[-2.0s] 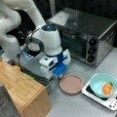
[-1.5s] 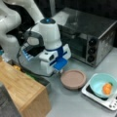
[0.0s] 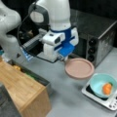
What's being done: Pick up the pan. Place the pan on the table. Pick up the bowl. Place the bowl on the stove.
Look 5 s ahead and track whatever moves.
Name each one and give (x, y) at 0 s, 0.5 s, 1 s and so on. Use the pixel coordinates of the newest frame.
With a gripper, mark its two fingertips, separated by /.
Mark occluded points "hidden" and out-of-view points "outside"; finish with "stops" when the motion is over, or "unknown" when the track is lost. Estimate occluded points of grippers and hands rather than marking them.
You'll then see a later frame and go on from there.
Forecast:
pink pan with white handle: (78, 68) (78, 61) (79, 61) (79, 64) (82, 70) (86, 82) (87, 94) (88, 103) (87, 110) (87, 113) (86, 115)
gripper: (63, 60)/(65, 58) (63, 55)/(66, 53) (63, 46)/(66, 45) (62, 50)/(64, 49) (62, 61)/(65, 59) (65, 69)/(68, 66) (64, 87)/(67, 84) (65, 95)/(67, 92) (66, 100)/(68, 97) (67, 105)/(69, 101) (67, 108)/(70, 104)

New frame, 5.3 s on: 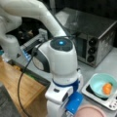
pink pan with white handle: (86, 115) (84, 115) (83, 115) (82, 115) stops
gripper: (68, 110)/(70, 106) (69, 112)/(71, 109) (69, 114)/(71, 110) (68, 114)/(70, 111) (68, 114)/(70, 111) (68, 115)/(70, 112) outside/(72, 110) outside/(74, 108) outside/(74, 107) (63, 115)/(74, 101) (61, 97)/(72, 85)

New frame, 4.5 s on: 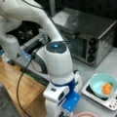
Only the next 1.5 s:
gripper: (63, 115)/(74, 101) (61, 97)/(72, 85) (62, 80)/(73, 69) (61, 62)/(72, 53)

